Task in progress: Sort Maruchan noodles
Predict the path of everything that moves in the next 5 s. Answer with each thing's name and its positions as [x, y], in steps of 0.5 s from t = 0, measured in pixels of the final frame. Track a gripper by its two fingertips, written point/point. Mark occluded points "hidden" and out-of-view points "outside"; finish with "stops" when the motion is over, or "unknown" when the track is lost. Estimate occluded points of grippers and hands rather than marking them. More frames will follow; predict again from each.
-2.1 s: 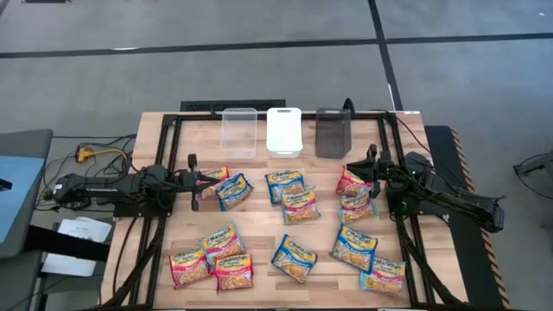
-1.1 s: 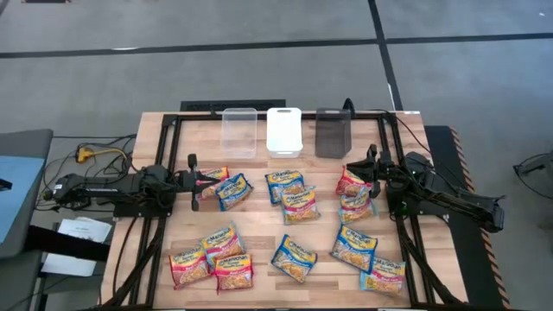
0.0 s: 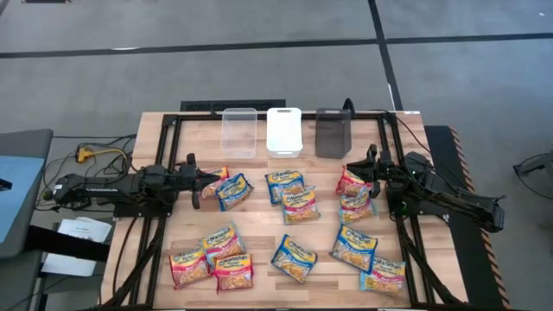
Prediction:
robot's right gripper: [346, 169]/[346, 165] [348, 166]/[348, 163] [358, 161]/[357, 154] [386, 154]/[384, 136] [368, 142]/[367, 127] [345, 148]/[347, 136] [333, 153]/[332, 138] [313, 166]/[311, 150] [302, 181]/[299, 166] [298, 189]/[297, 175] [298, 196]/[298, 183]

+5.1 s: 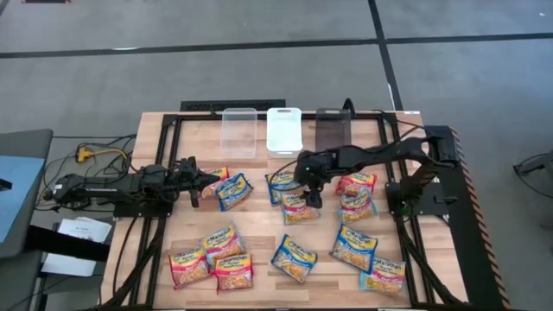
light blue and pink noodle packet: [300, 206] [299, 206] [299, 206] [298, 206] [295, 200] [297, 186] [311, 149] [325, 123] [335, 112] [334, 116] [332, 123]
robot's right gripper: [298, 199]/[298, 186] [299, 201]/[299, 187] [299, 204]/[299, 191] [300, 201]/[300, 196] [300, 201]/[300, 201] [300, 186]/[300, 186] [313, 150]/[313, 150] [344, 119]/[344, 119] [342, 112]/[342, 112] [340, 117]/[340, 117] [337, 118]/[337, 118]

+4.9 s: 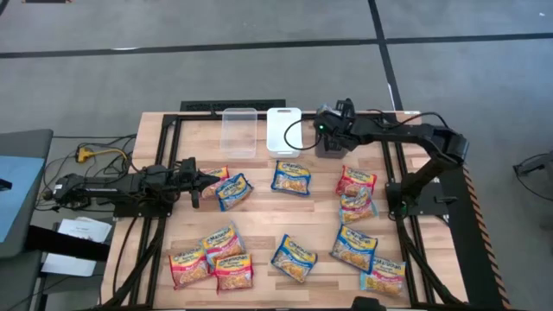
robot's right gripper: [336, 118]/[336, 118] [338, 115]/[338, 115] [337, 117]/[338, 113] [334, 114]/[336, 106] [340, 116]/[343, 107] [334, 118]/[341, 110] [335, 120]/[343, 115] [335, 126]/[342, 121] [338, 123]/[339, 123] [340, 120]/[340, 120] [338, 110]/[338, 110]

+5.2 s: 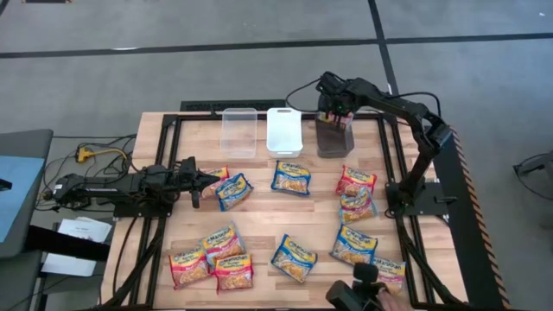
light blue and pink noodle packet: [335, 118] [333, 121] [333, 124] [333, 124] [333, 127] stops
robot's left gripper: [220, 179]/[220, 179] [220, 179]/[220, 179] [220, 179]/[220, 179] [220, 179]/[220, 179] [220, 176]/[220, 176] [219, 172]/[220, 177] [214, 157]/[218, 167] [205, 146]/[210, 157] [213, 164]/[217, 174] [219, 173]/[224, 181] [225, 179]/[230, 187]
robot's right gripper: [338, 110]/[338, 110] [335, 113]/[335, 112] [333, 111]/[333, 111] [333, 113]/[334, 108] [329, 114]/[330, 108] [314, 116]/[316, 109] [303, 120]/[306, 113] [300, 126]/[303, 118] [305, 125]/[308, 117] stops

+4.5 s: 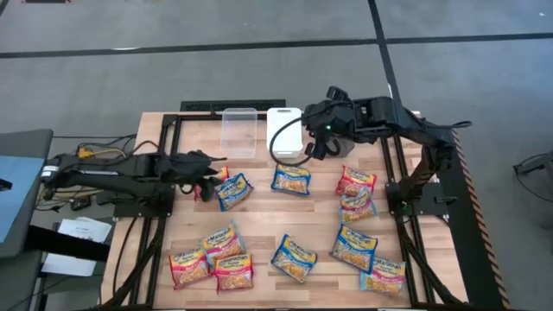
dark blue noodle packet: [233, 192] [234, 192] [236, 194] [241, 196] [244, 193] [244, 185] [243, 169] [240, 142] [237, 114] stops
robot's left gripper: [219, 173]/[224, 181] [225, 179]/[230, 187] [228, 186]/[234, 194] [233, 189]/[238, 195] [239, 192]/[239, 192] [243, 185]/[243, 185] [240, 168]/[240, 168] [233, 136]/[233, 136] [232, 113]/[232, 113] stops

